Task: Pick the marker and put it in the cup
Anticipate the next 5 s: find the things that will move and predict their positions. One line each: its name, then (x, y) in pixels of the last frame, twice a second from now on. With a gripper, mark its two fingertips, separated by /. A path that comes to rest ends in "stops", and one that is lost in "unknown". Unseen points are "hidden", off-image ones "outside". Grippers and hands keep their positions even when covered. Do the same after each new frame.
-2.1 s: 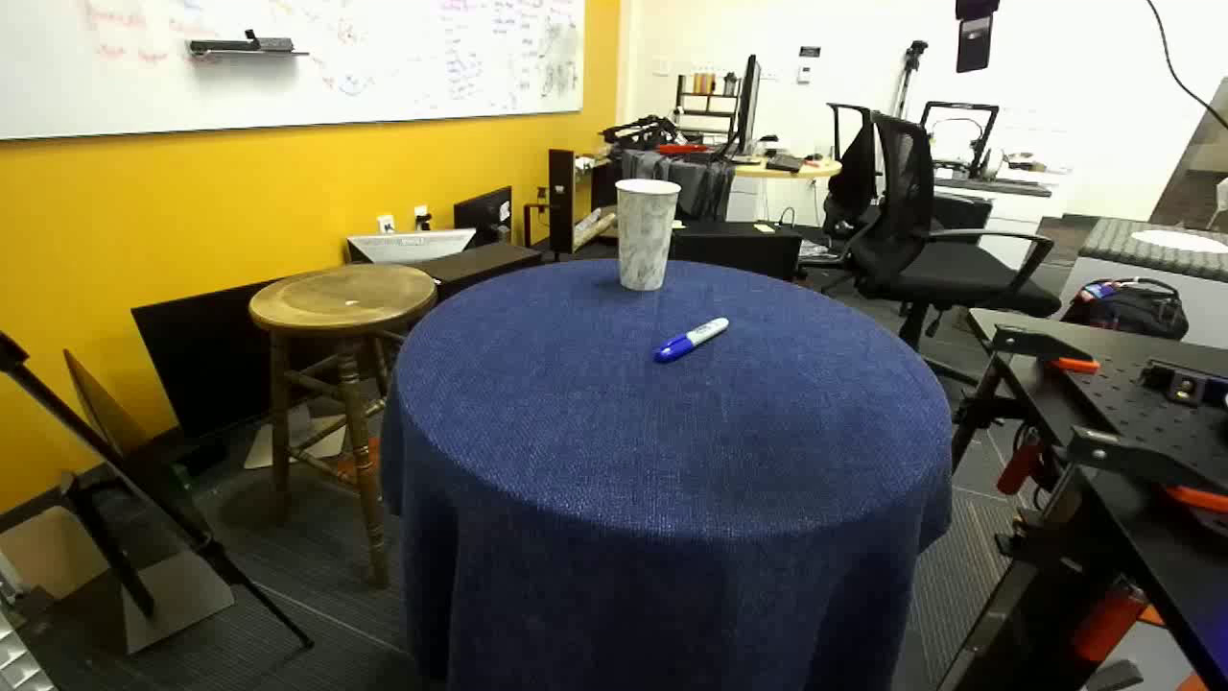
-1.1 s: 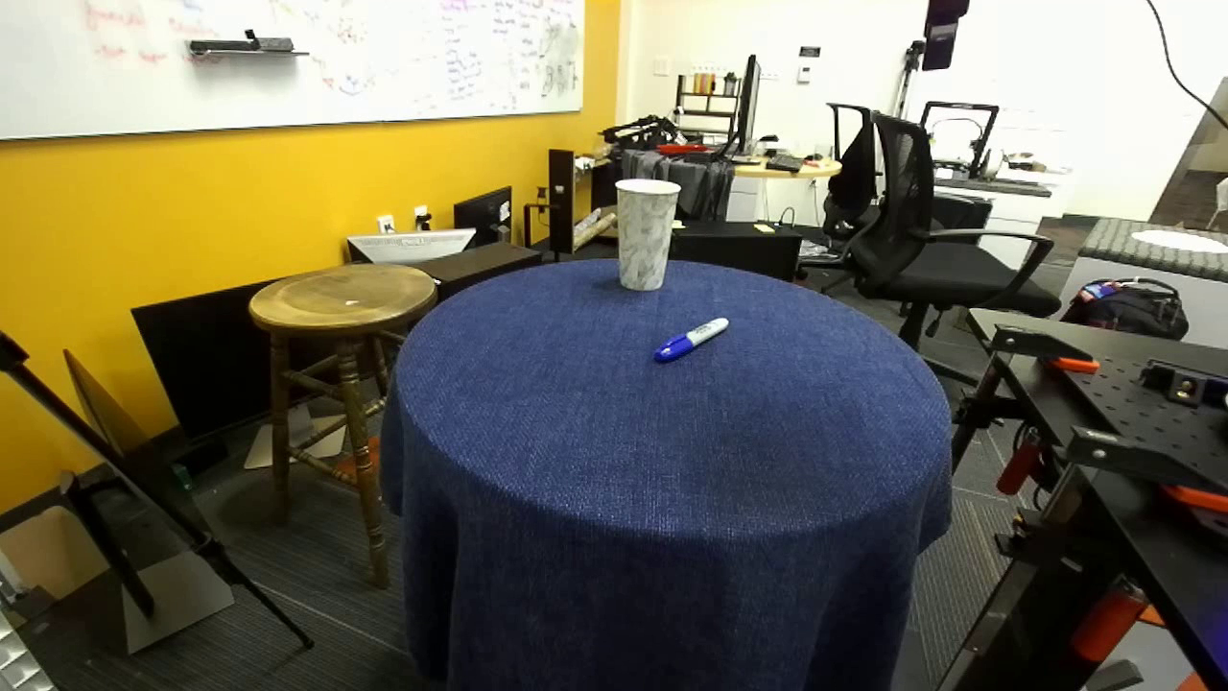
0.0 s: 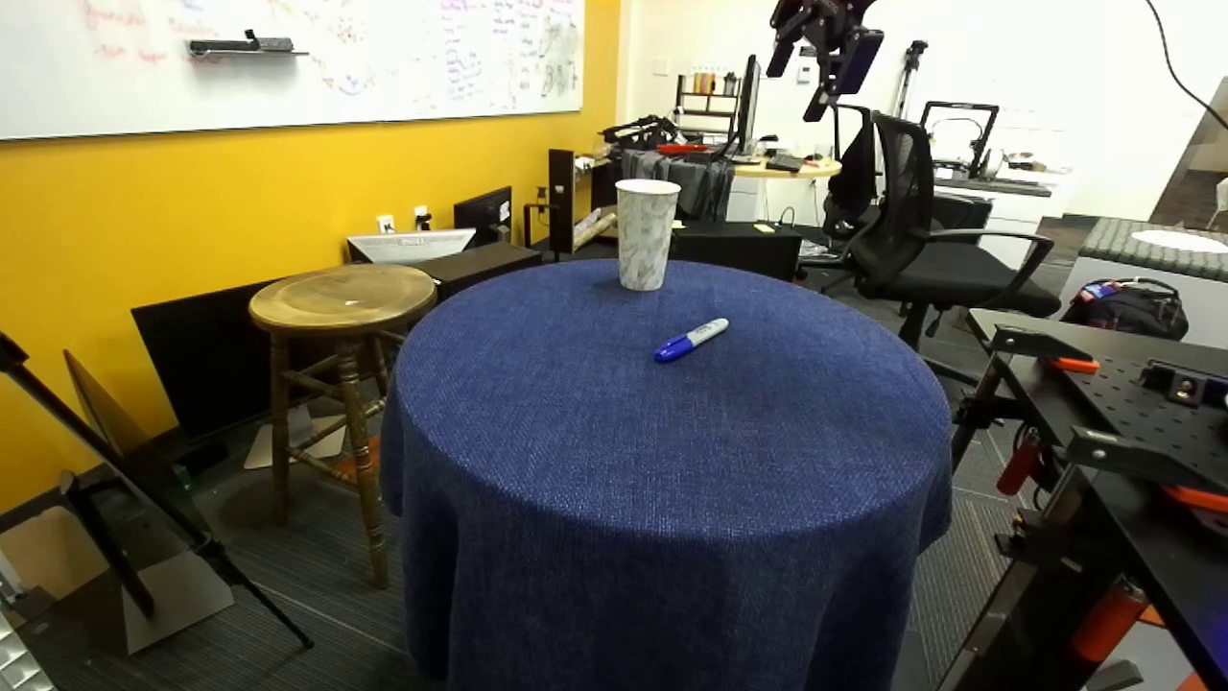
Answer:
gripper: (773, 77)/(809, 118) (744, 126)/(800, 162) (740, 144)/(806, 172) (735, 151)/(800, 178) (737, 167)/(804, 192) (720, 202)/(790, 225) (675, 229)/(741, 256) (658, 269)/(723, 296) (658, 289)/(719, 315) (658, 304)/(717, 330) (659, 308)/(719, 336)

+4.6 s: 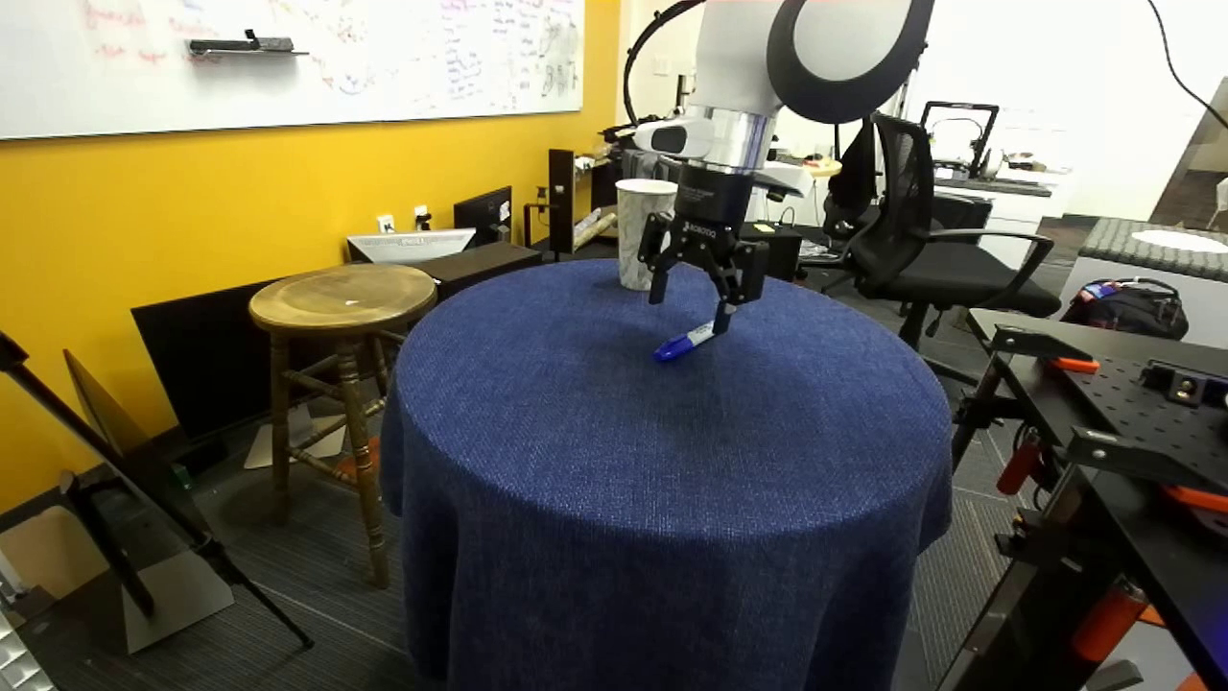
blue-capped marker: (693, 340) (693, 340) (693, 340) (691, 339) (690, 338) (689, 334) (691, 316) (693, 276) (695, 210) (700, 153) (720, 120)
gripper: (658, 304)/(717, 331) (660, 310)/(719, 338) (661, 321)/(719, 347) (669, 337)/(699, 351) (668, 337)/(697, 352) (673, 341)/(688, 349) (672, 334)/(687, 342) (675, 280)/(689, 290) (676, 199)/(686, 210) (684, 150)/(691, 163) (706, 116)/(712, 131)

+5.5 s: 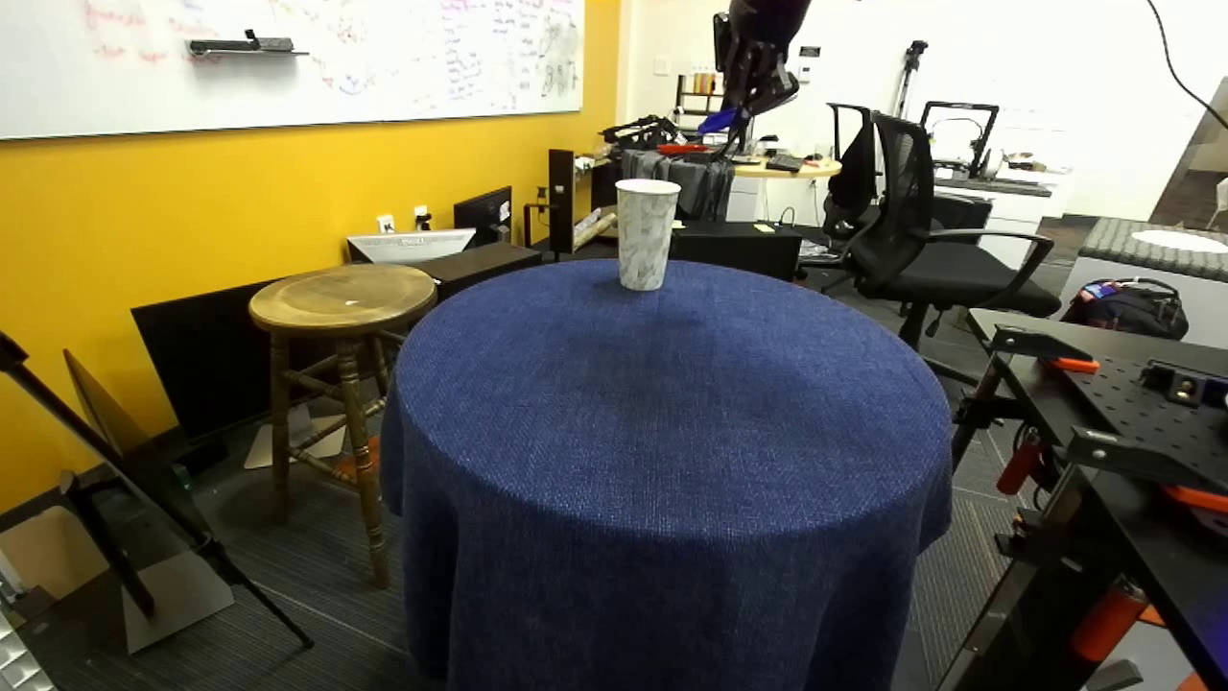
blue-capped marker: (737, 113) (760, 86) (731, 96) (686, 119) (669, 137) (669, 148) hidden hidden hidden hidden hidden
gripper: (727, 114)/(737, 127) (755, 90)/(767, 100) (723, 96)/(735, 106) (679, 121)/(693, 129) (658, 138)/(672, 146) (663, 152)/(678, 158) (664, 150)/(679, 155) (654, 152)/(670, 157) (632, 150)/(676, 163) (632, 130)/(687, 148) (631, 88)/(686, 110)

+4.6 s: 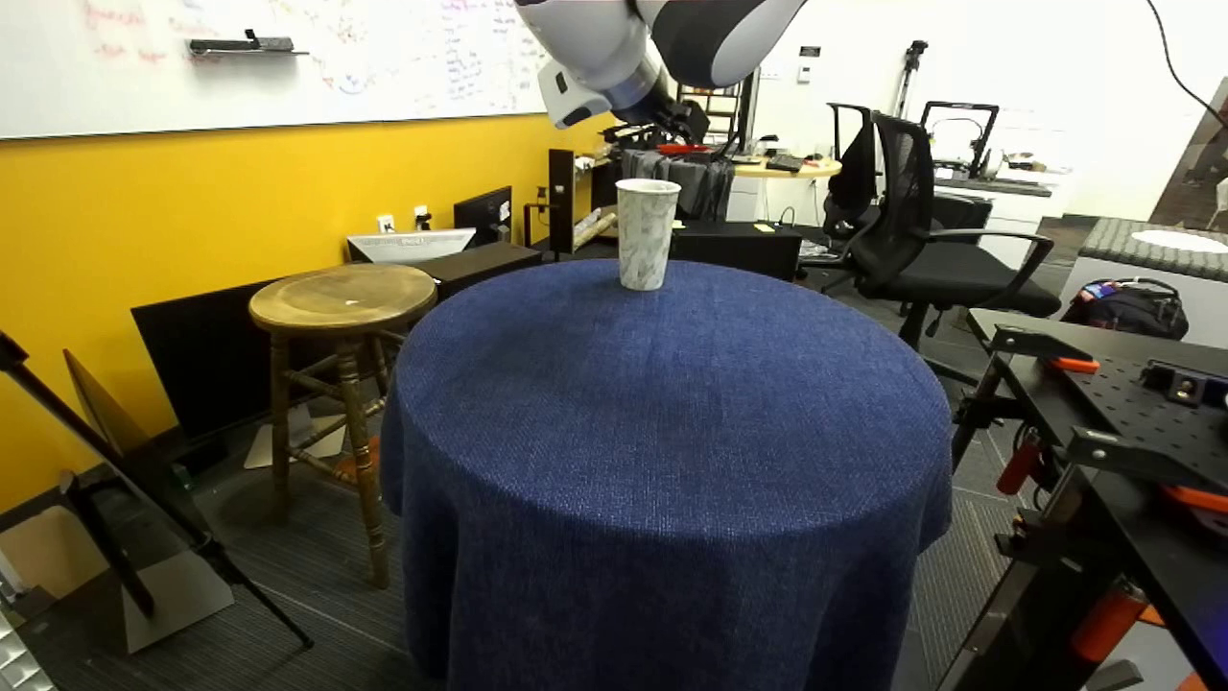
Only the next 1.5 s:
gripper: (635, 124)/(690, 141) (629, 76)/(684, 102) (616, 38)/(660, 85) (590, 42)/(617, 102)

